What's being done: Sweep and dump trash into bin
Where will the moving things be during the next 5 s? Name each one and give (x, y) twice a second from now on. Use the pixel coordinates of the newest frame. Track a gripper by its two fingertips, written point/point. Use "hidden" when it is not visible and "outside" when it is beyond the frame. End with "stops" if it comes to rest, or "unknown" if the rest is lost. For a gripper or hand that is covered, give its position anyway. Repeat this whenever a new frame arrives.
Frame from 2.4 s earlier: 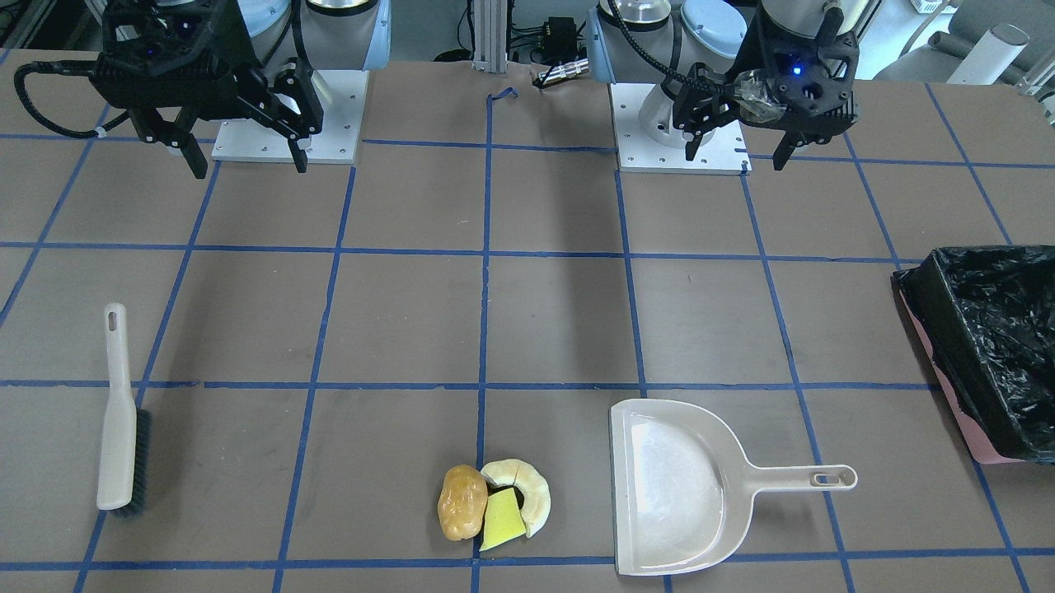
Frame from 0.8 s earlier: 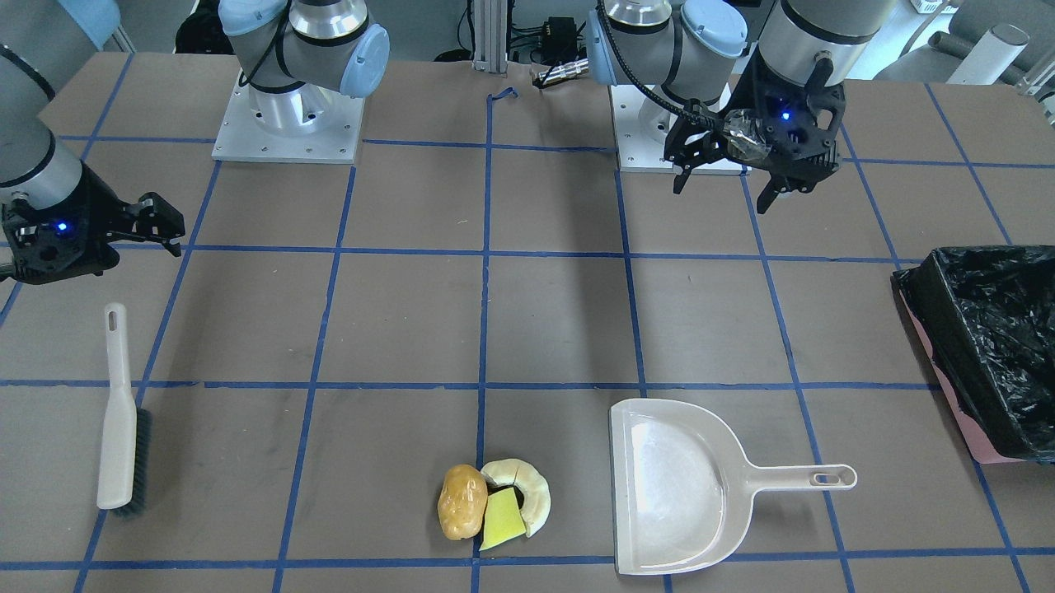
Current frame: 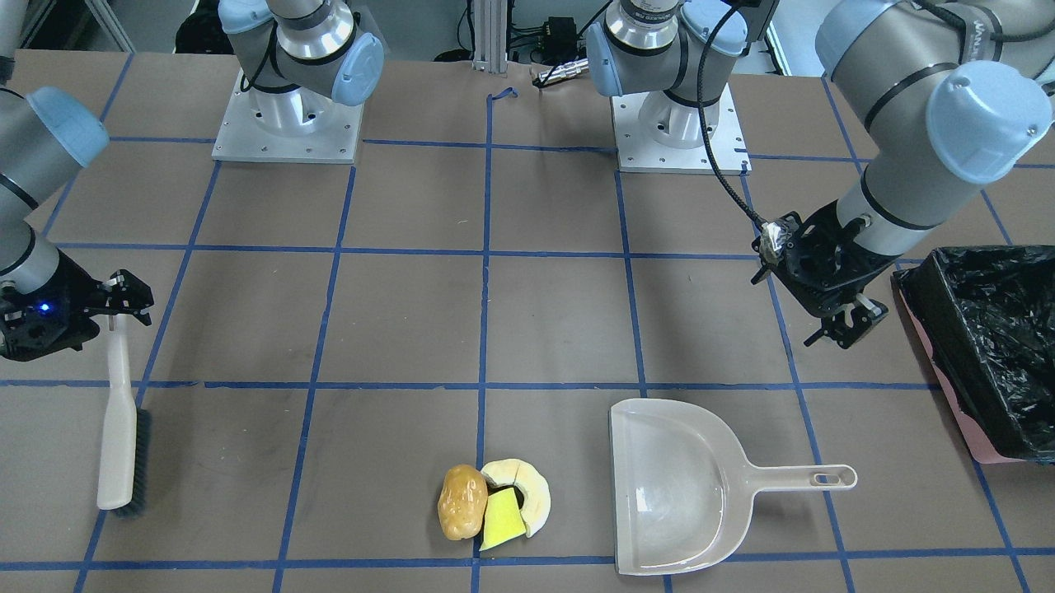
white hand brush: (120, 418) (130, 416) (149, 418) (187, 427) (225, 437) (302, 451) (388, 467) (440, 471) (471, 466) (500, 460) (529, 453)
brown potato: (462, 502) (462, 502) (462, 502) (462, 502) (462, 502) (462, 502) (463, 502) (477, 502) (502, 500) (530, 495) (557, 491)
pale curved food piece: (521, 491) (521, 491) (521, 491) (521, 491) (521, 491) (521, 491) (521, 491) (533, 489) (552, 485) (571, 480) (591, 474)
yellow sponge piece: (503, 519) (503, 519) (503, 519) (503, 519) (503, 519) (503, 519) (503, 519) (516, 517) (538, 514) (561, 512) (584, 509)
robot's left gripper: (803, 342)/(755, 286) (812, 431)/(787, 365) (824, 497)/(811, 427) (829, 522)/(816, 452) (826, 521)/(814, 452) (802, 514)/(794, 459) (799, 498)/(796, 474) stops
robot's right gripper: (147, 322)/(82, 345) (151, 329)/(99, 347) (135, 336)/(116, 343) (141, 340)/(120, 344) (227, 338)/(206, 339) (358, 360)/(338, 358) (430, 370)/(410, 367) (461, 370)/(442, 368) (484, 365)/(466, 364) (509, 359)/(490, 358) (537, 356)/(519, 355)

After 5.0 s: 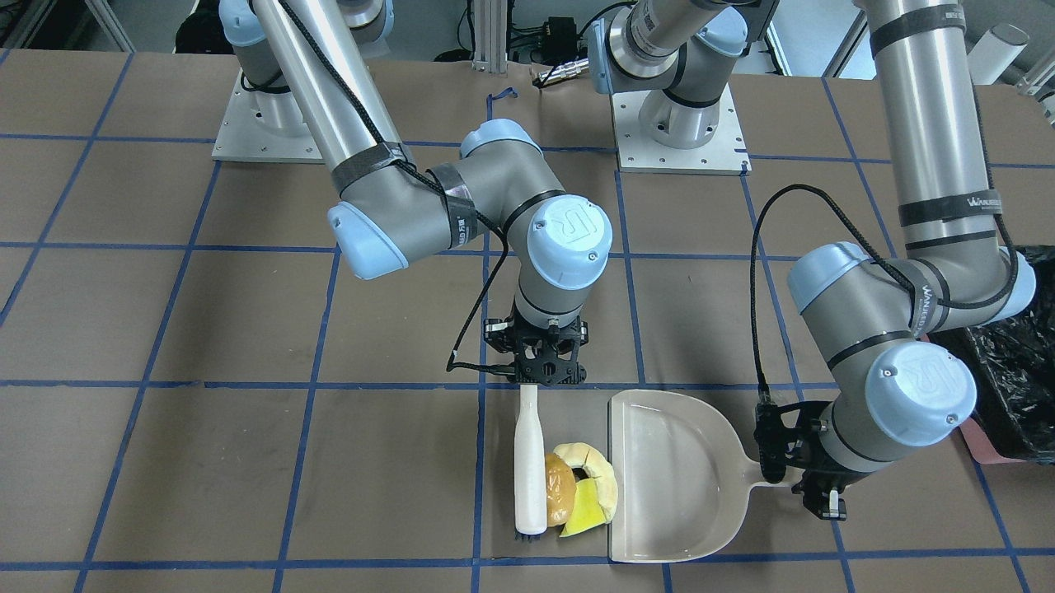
white hand brush: (529, 453) (550, 452) (571, 449) (592, 443) (609, 444) (625, 447) (641, 451) (570, 468) (460, 476) (322, 472) (242, 455)
white dustpan: (694, 476) (693, 475) (692, 474) (692, 474) (691, 474) (689, 472) (688, 471) (685, 472) (710, 458) (760, 428) (865, 378)
brown potato: (557, 491) (580, 489) (604, 488) (629, 490) (648, 494) (664, 499) (679, 504) (677, 506) (702, 493) (758, 466) (864, 414)
pale curved food piece: (590, 474) (642, 453) (676, 438) (676, 438) (676, 437) (677, 436) (677, 435) (670, 436) (692, 422) (743, 393) (851, 347)
yellow sponge piece: (584, 509) (650, 487) (694, 473) (694, 473) (694, 472) (694, 470) (694, 468) (691, 470) (715, 457) (767, 429) hidden
robot's left gripper: (795, 491)/(791, 468) (793, 490)/(790, 467) (792, 491)/(789, 467) (792, 491)/(789, 467) (792, 491)/(789, 467) (788, 489)/(785, 466) (786, 487)/(783, 464) (783, 488)/(780, 465) (790, 487)/(787, 464) (867, 454)/(862, 430) (1005, 396)/(999, 373)
robot's right gripper: (537, 356)/(519, 355) (560, 358)/(542, 357) (573, 356)/(555, 355) (600, 350)/(582, 349) (631, 353)/(613, 352) (658, 359)/(639, 358) (662, 356)/(644, 354) (614, 360)/(595, 357) (493, 381)/(473, 377) (351, 375)/(331, 373) (251, 342)/(231, 340)

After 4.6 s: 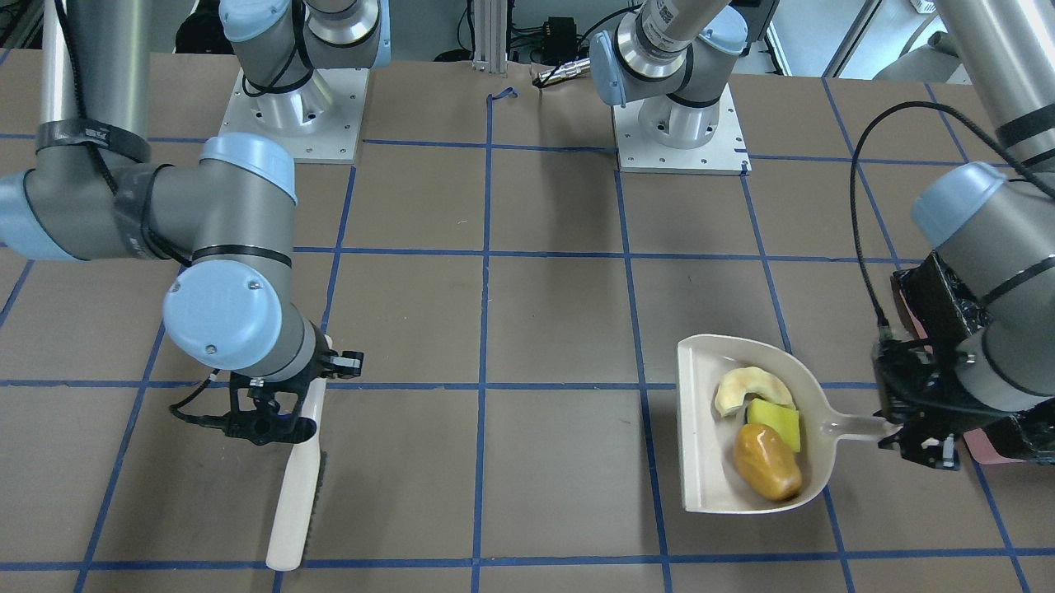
white hand brush: (300, 471) (231, 452) (163, 433) (124, 424) (115, 427) (110, 428) (118, 427) (124, 420) (125, 410) stops
white dustpan: (768, 423) (883, 369) (998, 315) (1053, 291) (1053, 297) stops
brown potato: (767, 461) (882, 405) (998, 348) hidden hidden hidden hidden (1053, 333) (1052, 335) (1041, 331) (1034, 328)
pale curved food piece: (752, 389) (870, 339) (988, 290) hidden hidden hidden hidden hidden hidden hidden (998, 307)
yellow sponge piece: (775, 425) hidden hidden hidden hidden hidden hidden hidden hidden hidden (1053, 303)
robot's left gripper: (883, 446)/(878, 422) (1035, 385)/(1027, 362) outside outside outside outside outside outside outside outside outside
robot's right gripper: (335, 371)/(315, 369) (232, 335)/(212, 334) (172, 329)/(152, 329) (149, 339)/(129, 340) (142, 342)/(122, 342) (147, 338)/(127, 338) (153, 337)/(133, 337) (155, 338)/(130, 338) (162, 339)/(112, 339) (125, 329)/(58, 327) (65, 249)/outside

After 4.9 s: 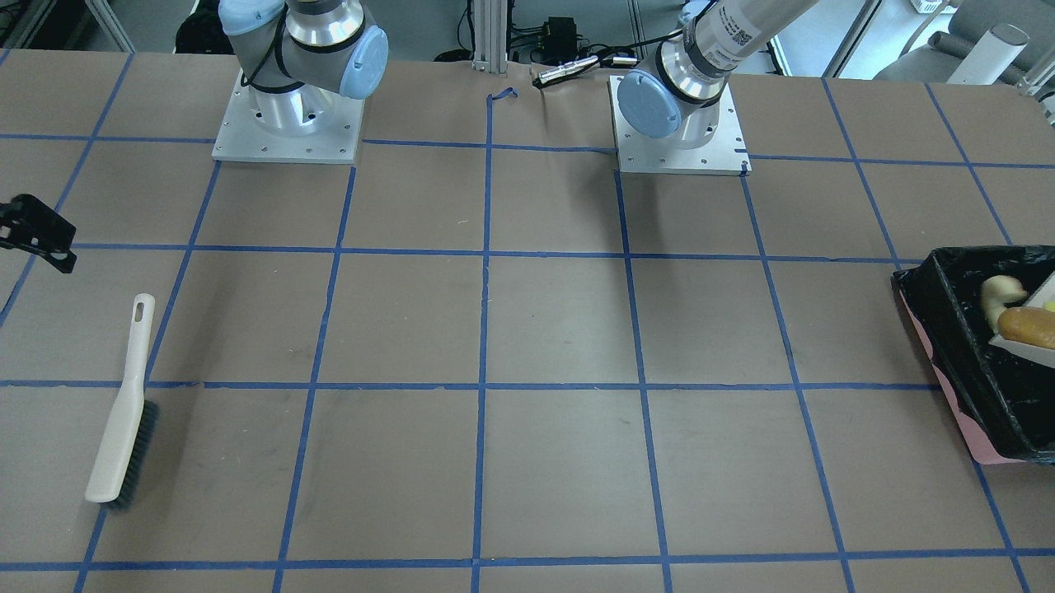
white dustpan: (1053, 303) (1053, 305) (1053, 306) (1053, 306) (1053, 297) (1052, 286) (1029, 291) (985, 326) (942, 361) (872, 400) (801, 440)
brown potato: (1034, 328) (1037, 328) (1031, 326) (1007, 321) (994, 323) (981, 324) stops
pale curved food piece: (1002, 301) (987, 321) (978, 336) (981, 341) (981, 341) (981, 341) (981, 341) hidden hidden hidden hidden
yellow sponge piece: (1053, 303) (1053, 304) (1053, 305) (1053, 306) (1053, 294) (1052, 280) (1022, 288) (965, 328) (909, 369) (846, 406) (782, 443)
robot's left gripper: outside outside outside outside outside outside outside outside outside (976, 446)/(969, 422) (915, 459)/(906, 433)
robot's right gripper: (71, 271)/outside (156, 227)/(62, 226) (274, 191)/(181, 192) (297, 165)/(208, 166) (290, 186)/(198, 187) (289, 195)/(196, 196) (278, 194)/(186, 192) (289, 196)/(198, 196) stops

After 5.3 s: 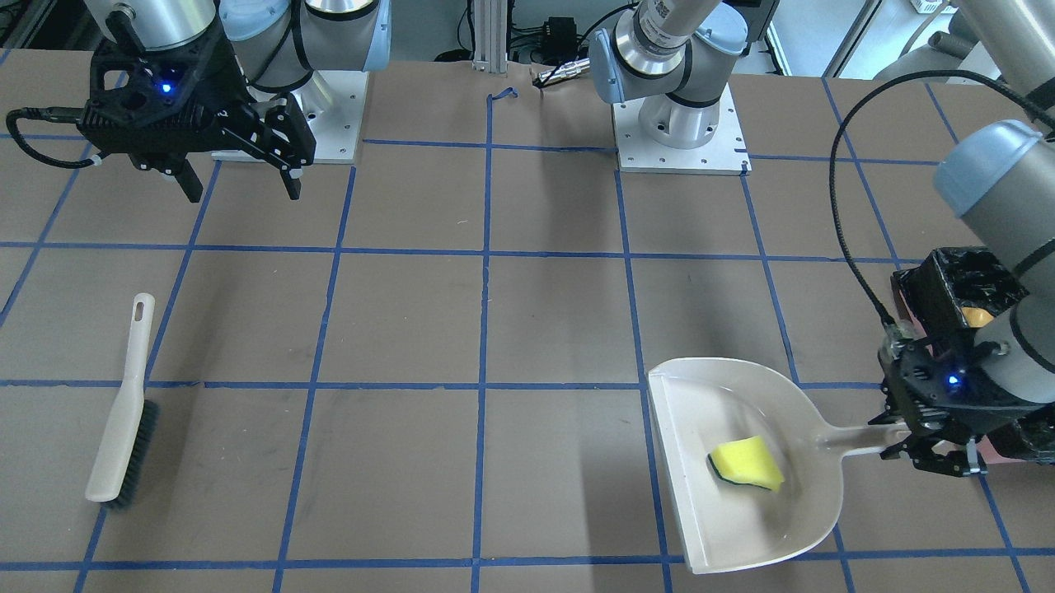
white dustpan: (762, 461) (718, 460) (688, 458) (685, 455) (683, 452) (690, 456) (837, 396) (984, 336) hidden hidden hidden
yellow sponge piece: (747, 463) (707, 459) (680, 456) (676, 454) (673, 453) (678, 458) (829, 404) (980, 351) hidden hidden hidden
robot's left gripper: (883, 457)/(872, 431) (820, 443)/(809, 419) (791, 433)/(782, 410) (783, 433)/(775, 409) (793, 449)/(787, 425) (799, 454)/(793, 430) (880, 443)/(873, 418) outside outside outside outside

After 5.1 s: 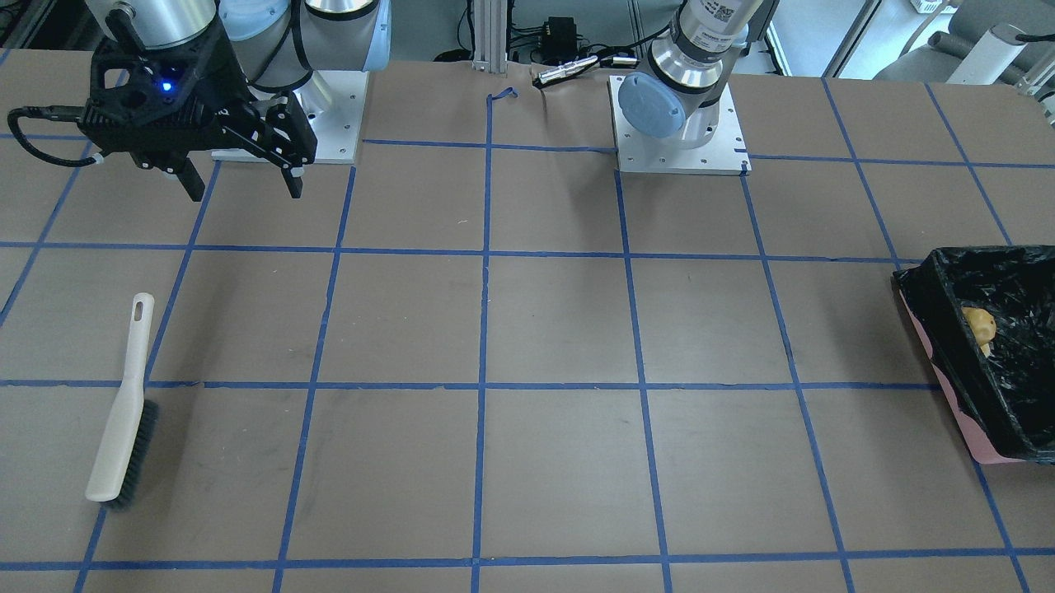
white dustpan: hidden hidden hidden hidden (1022, 318) (937, 360) (835, 410) (732, 460) (703, 472) (695, 473) (686, 474)
robot's left gripper: outside outside outside outside outside outside/(1049, 400) (903, 489)/(895, 463) (828, 501)/(825, 476) (802, 494)/(802, 470) (795, 491)/(794, 467) (790, 492)/(787, 468)

